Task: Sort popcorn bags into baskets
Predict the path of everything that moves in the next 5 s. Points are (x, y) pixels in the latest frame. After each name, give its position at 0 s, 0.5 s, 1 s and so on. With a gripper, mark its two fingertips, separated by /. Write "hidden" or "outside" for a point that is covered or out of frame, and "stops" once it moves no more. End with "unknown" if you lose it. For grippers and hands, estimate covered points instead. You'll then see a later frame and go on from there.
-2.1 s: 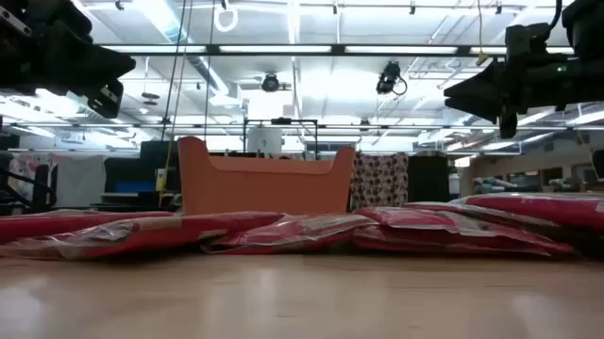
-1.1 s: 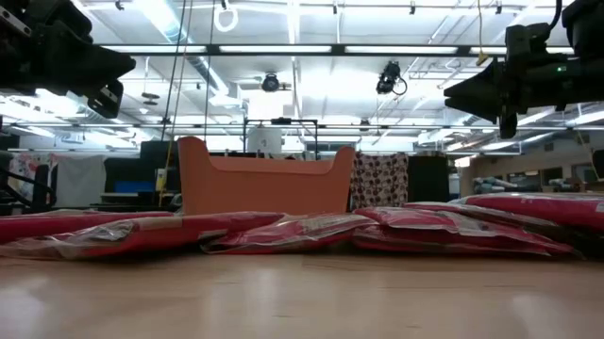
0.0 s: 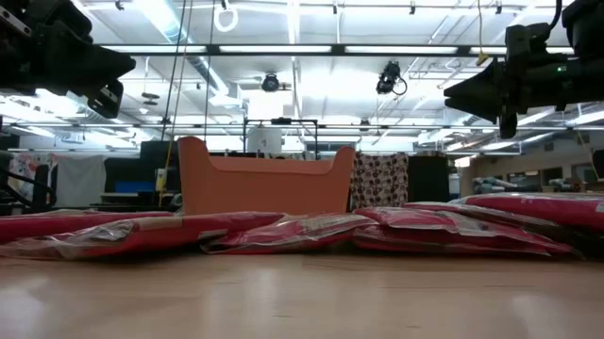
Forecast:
red popcorn bag: (545, 210) (545, 210) (545, 210) (545, 210) (545, 210) (545, 210) (546, 210) (549, 211) (551, 211) (547, 211) (531, 210)
robot's left gripper: (134, 63)/(132, 61) (137, 35)/(136, 32) (139, 12)/(138, 10) (135, 8)/(133, 5) (144, 16)/(134, 2) outside (141, 6)/outside (144, 16)/outside stops
robot's right gripper: (442, 94)/(444, 103) (443, 86)/(444, 95) (440, 26)/(435, 40) (419, 101)/(419, 111) (448, 131)/(448, 136) (486, 129)/(480, 133) (530, 138)/(531, 128) outside outside outside outside

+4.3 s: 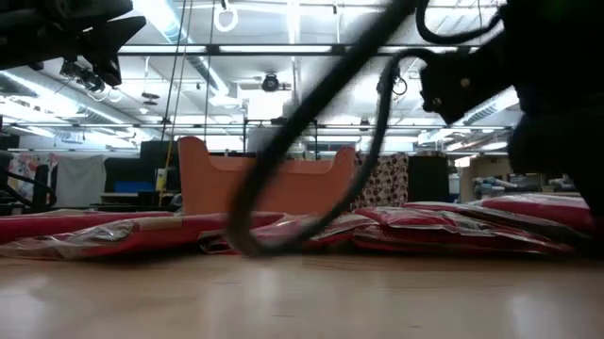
red popcorn bag: (553, 212) (537, 210) (522, 209) (506, 207) (525, 211) (540, 215) (534, 219) (528, 223) (529, 227) (556, 231) (582, 235)
red popcorn bag: (461, 240) (461, 240) (461, 240) (461, 240) (461, 240) (459, 240) (451, 239) (444, 239) (435, 238) (419, 234) (404, 231)
robot's left gripper: (145, 19)/(134, 3) (145, 19)/(134, 3) (145, 19)/(134, 3) (145, 22)/(135, 6) (147, 33)/(137, 17) stops
robot's right gripper: outside outside outside (404, 121)/(404, 121) (373, 111)/(376, 110) (536, 186)/(556, 165) (560, 199)/(554, 175) outside (497, 218)/(487, 199) (397, 169)/(403, 152) (477, 175)/(466, 146)

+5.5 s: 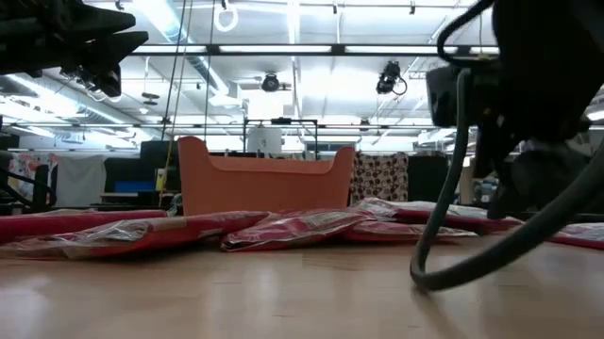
red popcorn bag: (438, 216) (438, 216) (434, 211) (413, 183) (296, 86) (270, 134) hidden hidden hidden hidden hidden
robot's right gripper: (494, 220)/(479, 181) (456, 237)/(446, 205) (436, 222)/(434, 211) (420, 167)/(420, 166) (307, 74)/(307, 74) (276, 123)/(276, 122) (263, 142)/(270, 138) (280, 124)/(289, 121) (373, 181)/(384, 181) outside/(598, 158) outside

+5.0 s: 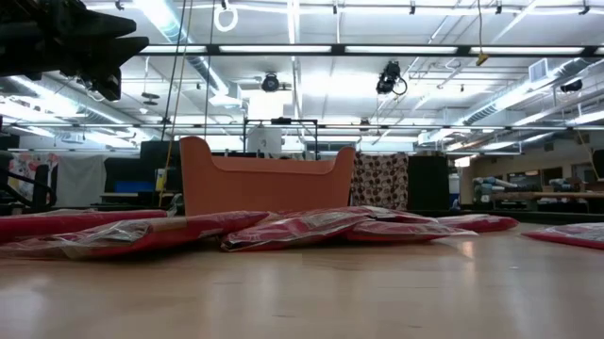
red popcorn bag: (582, 235) (584, 234) (585, 232) (520, 195) (411, 134) (301, 73) (253, 87) (233, 112) (223, 137) hidden hidden
robot's right gripper: outside outside outside outside (446, 66)/(446, 66) (331, 22)/(331, 22) (281, 46)/(282, 46) (261, 75)/(261, 75) (241, 109)/(242, 109) (306, 138)/(312, 138) (305, 123)/(313, 122)

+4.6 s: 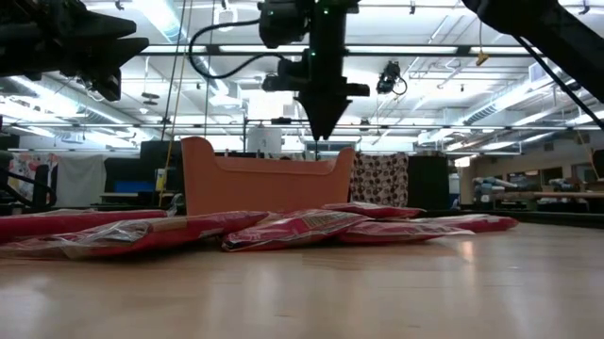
red popcorn bag: (372, 211) (372, 211) (372, 211) (372, 211) (372, 211) (364, 206) (340, 179) (280, 107) (253, 103) (255, 127) (260, 143)
robot's right gripper: (315, 139)/(323, 139) (303, 113)/(309, 111) (337, 140)/(335, 133) (375, 205)/(364, 188) (373, 222)/(362, 196) (363, 213)/(358, 198) (350, 168)/(350, 167) (288, 48)/(288, 48) (261, 59)/(262, 59) (259, 92)/(260, 92) (279, 130)/(283, 131)

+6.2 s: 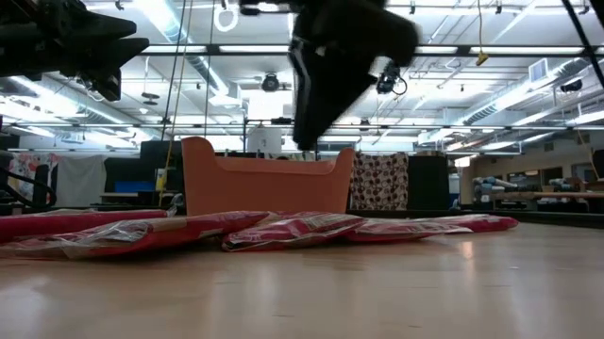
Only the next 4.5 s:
red popcorn bag: (295, 230) (295, 230) (295, 230) (257, 226) (277, 139) (271, 137) (265, 135) hidden hidden hidden
red popcorn bag: (132, 235) (132, 235) (132, 235) (123, 234) (119, 237) stops
robot's right gripper: (302, 149)/(297, 140) (355, 201)/(335, 174) (341, 237)/(323, 205) (296, 212)/(296, 211) (280, 60)/(280, 59) (285, 27)/(285, 27) (275, 83)/(275, 83) (237, 72)/(237, 72) (263, 116)/(264, 116) (322, 137)/(329, 135)

